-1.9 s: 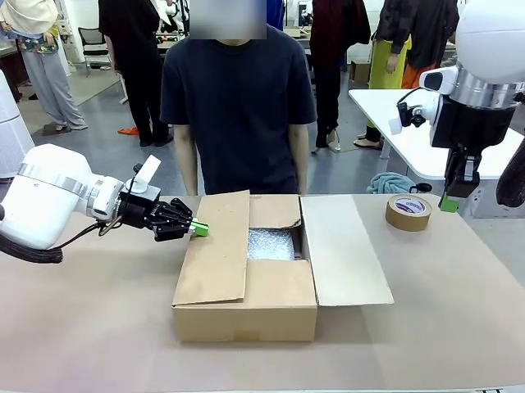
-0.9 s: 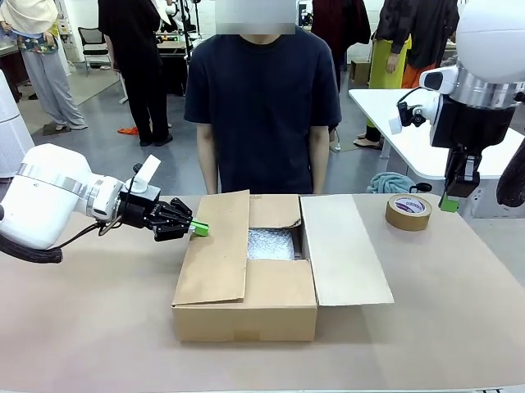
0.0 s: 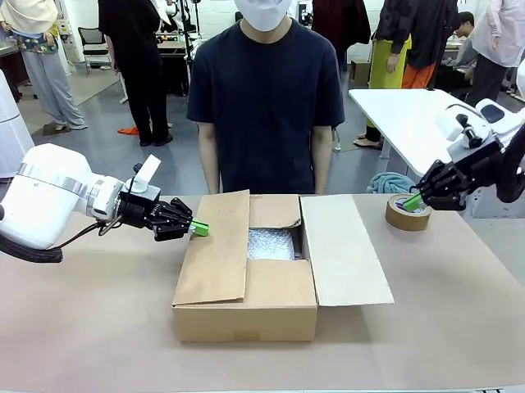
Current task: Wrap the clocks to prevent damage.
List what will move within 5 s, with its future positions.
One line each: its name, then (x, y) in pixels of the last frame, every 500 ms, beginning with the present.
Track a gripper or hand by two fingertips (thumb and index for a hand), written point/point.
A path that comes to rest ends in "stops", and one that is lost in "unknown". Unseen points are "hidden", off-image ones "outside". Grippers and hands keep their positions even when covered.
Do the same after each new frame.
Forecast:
robot's right gripper: (407, 207)/(407, 208) (409, 206)/(409, 206) (411, 212)/(411, 212) (399, 233)/(399, 233) (372, 243)/(372, 243) (366, 238)/(366, 238) (363, 216)/(363, 216) (347, 208)/(348, 209) (329, 204)/(329, 204) (308, 213)/(308, 213) (294, 216)/(294, 216)

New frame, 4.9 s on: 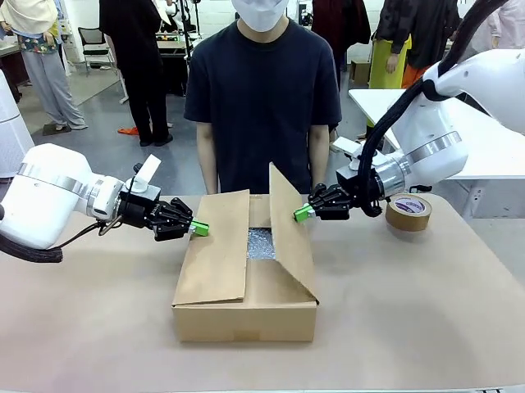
roll of brown packing tape: (409, 213) (409, 213) (409, 213) (409, 213) (392, 201) (288, 149) (251, 152) (249, 179) (252, 190) (250, 188) (249, 197)
hand on the left: outside outside outside outside outside (266, 127)/(267, 138) (246, 133)/(249, 137) (243, 170)/(248, 177) (241, 174)/(244, 183) (239, 219)/(242, 234) (240, 251)/(242, 265)
hand on the right: outside outside outside (383, 220)/(407, 206) (375, 206)/(396, 197) (296, 135)/(295, 144) (258, 138)/(256, 146) (244, 151)/(253, 165) (249, 161)/(260, 176) (248, 163)/(261, 178) (246, 173)/(261, 189)
robot's right gripper: (296, 216)/(297, 216) (287, 218)/(287, 218) stops

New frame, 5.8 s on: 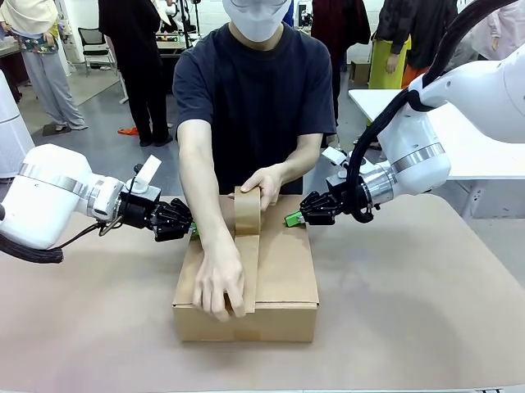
roll of brown packing tape: (248, 211) (247, 215) (248, 217) (248, 217) (246, 208) (245, 193) (245, 186) (245, 181) (243, 172) (245, 176) (248, 182)
hand on the left: (241, 300)/(241, 315) (242, 307)/(243, 324) (253, 307)/(247, 323) (270, 299)/(252, 318) (274, 296)/(252, 325) (273, 293)/(253, 326) (272, 291)/(253, 326) (272, 290)/(253, 325) (273, 290)/(253, 325) (276, 284)/(258, 318) (279, 277)/(265, 309)
hand on the right: (242, 189)/(262, 208) (242, 194)/(262, 213) (242, 198)/(262, 217) (241, 194)/(259, 214) (242, 180)/(255, 197) (248, 166)/(254, 184) (247, 161)/(255, 173) (245, 155)/(252, 169) (242, 150)/(251, 159) (244, 157)/(253, 164) (247, 166)/(257, 173)

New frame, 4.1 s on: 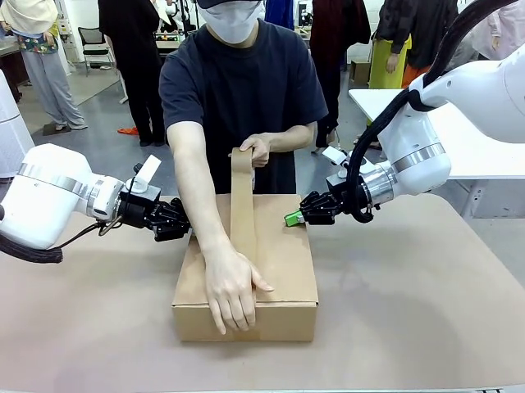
roll of brown packing tape: (243, 170) (246, 177) (249, 184) (253, 188) (262, 185) (272, 181) (358, 185) (411, 208) (418, 213) stops
hand on the left: (273, 290)/(253, 325) (276, 283)/(259, 316) (280, 276)/(266, 308) (281, 264)/(271, 293) (272, 235)/(271, 257) (264, 205)/(270, 220) (258, 196)/(269, 205) (252, 193)/(245, 194) outside outside (213, 183)/(208, 188)
hand on the right: (241, 149)/(250, 157) (244, 159)/(254, 166) (248, 168)/(257, 175) (252, 175)/(262, 181) (262, 172)/(271, 179) (271, 169)/(281, 177) (346, 172)/(360, 178) (389, 204)/(411, 197) outside outside (288, 170)/(292, 178)
robot's left gripper: (208, 232)/(208, 231) (208, 232)/(208, 231) (208, 232)/(208, 231) (208, 232)/(208, 231) (208, 232)/(208, 231) (208, 232)/(208, 231) (208, 232)/(208, 231) (208, 232)/(208, 231) (208, 232)/(208, 232) (181, 210)/(181, 210) (136, 176)/(136, 176)
robot's right gripper: (287, 221)/(287, 221) (287, 221)/(287, 221) (287, 221)/(287, 221) (287, 221)/(287, 221) (287, 221)/(287, 221) (287, 221)/(287, 221) (287, 221)/(287, 221) (287, 221)/(287, 221) (287, 221)/(287, 221) (310, 215)/(310, 215) (359, 166)/(359, 166)

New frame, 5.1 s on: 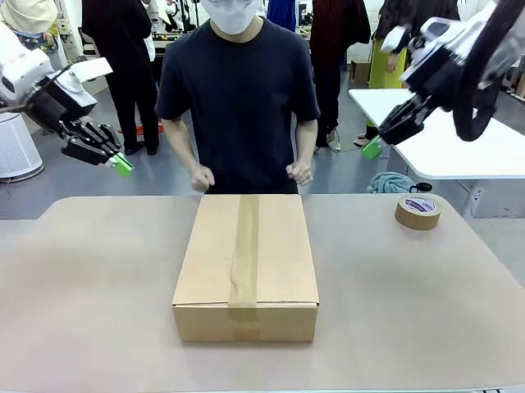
brown cardboard box: (247, 267) (247, 267) (246, 249) (258, 197) (341, 156) (399, 128) (427, 129) (456, 129) (473, 132) stops
hand on the left: (213, 183)/(208, 188) (202, 197)/(194, 226) (206, 179)/(197, 205) (219, 143)/(210, 167) (278, 124)/(281, 138) (346, 114)/(365, 124) (387, 117)/(405, 126) (428, 120)/(445, 128) (440, 129)/(459, 139) stops
hand on the right: (288, 170)/(292, 178) (299, 194)/(308, 228) (294, 177)/(308, 205) (296, 146)/(308, 166) (341, 117)/(352, 127) (359, 99)/(376, 106) outside outside outside outside outside
robot's left gripper: (130, 174)/(130, 173) (120, 169)/(120, 169) (121, 171)/(121, 171) (121, 171)/(121, 171) (121, 171)/(121, 171) (121, 171)/(121, 171) (121, 171)/(121, 171) (121, 171)/(121, 171) (106, 168)/(124, 155) (104, 168)/(122, 157) (98, 170)/(123, 156)
robot's right gripper: (366, 155)/(366, 156) (376, 152)/(376, 152) (376, 149)/(376, 149) (376, 149)/(376, 149) (376, 149)/(376, 149) (376, 149)/(376, 149) (376, 149)/(376, 149) (376, 149)/(376, 149) (379, 143)/(381, 152) (382, 147)/(385, 156) (384, 148)/(390, 158)

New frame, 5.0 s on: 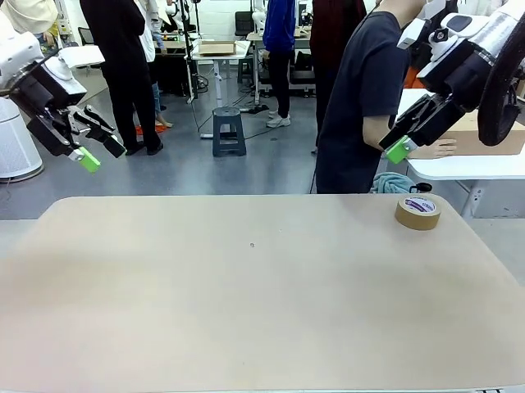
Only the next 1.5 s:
robot's left gripper: (98, 170)/(123, 156) (98, 168)/(123, 155) (95, 144)/(117, 133) (85, 128)/(102, 119)
robot's right gripper: (384, 148)/(390, 158) (384, 149)/(389, 159) (391, 124)/(397, 129) (416, 126)/(418, 131)

